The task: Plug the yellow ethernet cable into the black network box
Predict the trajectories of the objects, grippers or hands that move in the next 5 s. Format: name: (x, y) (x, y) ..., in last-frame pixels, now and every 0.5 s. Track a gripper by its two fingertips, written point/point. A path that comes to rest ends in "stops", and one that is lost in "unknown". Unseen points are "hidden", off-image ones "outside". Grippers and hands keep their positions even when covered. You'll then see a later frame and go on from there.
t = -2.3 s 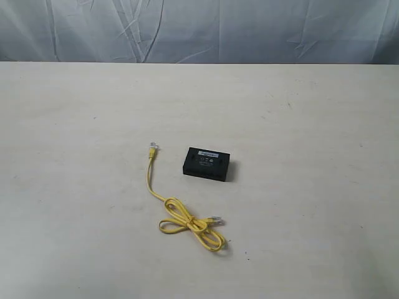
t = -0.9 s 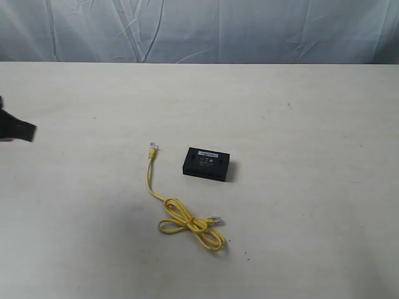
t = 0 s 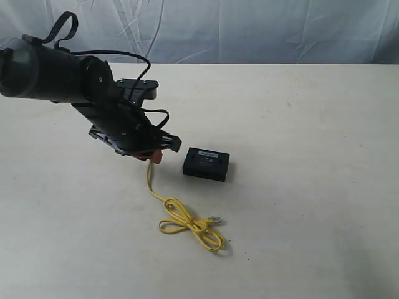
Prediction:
yellow ethernet cable: (185, 215) (146, 228) (107, 242) (102, 251) (103, 255) (107, 257) (110, 252) (112, 247) (114, 244) (115, 242) (116, 241)
robot's left gripper: (149, 160)/(163, 162) (149, 168)/(159, 170) (132, 171)/(133, 173) (128, 185)/(129, 187) (136, 186)/(137, 187) (139, 189)/(140, 190) (145, 195)/(146, 196) (161, 184)/(162, 186) (163, 186)/(164, 187) (163, 184)/(164, 185) (167, 184)/(167, 185)
robot's right gripper: outside outside outside outside (267, 128)/(267, 128) (218, 133)/(218, 133) (215, 159)/(215, 159) stops

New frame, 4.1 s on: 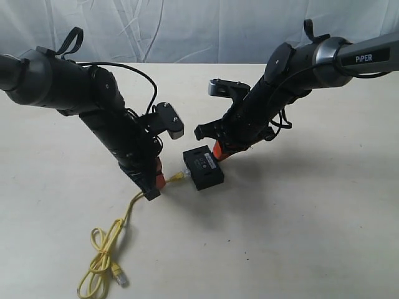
yellow ethernet cable: (115, 243) (115, 242) (116, 240) (117, 238) (119, 236) stops
robot's left gripper: (163, 187)/(163, 188) (163, 184)/(164, 185) (167, 183)/(168, 184) (168, 181)/(169, 183) (164, 173)/(169, 187) outside outside stops
robot's right gripper: (215, 158)/(215, 158) (215, 158)/(215, 158) (212, 159)/(212, 159) (214, 160)/(214, 160) (235, 140)/(235, 140) (337, 92)/(337, 92) outside outside outside outside outside

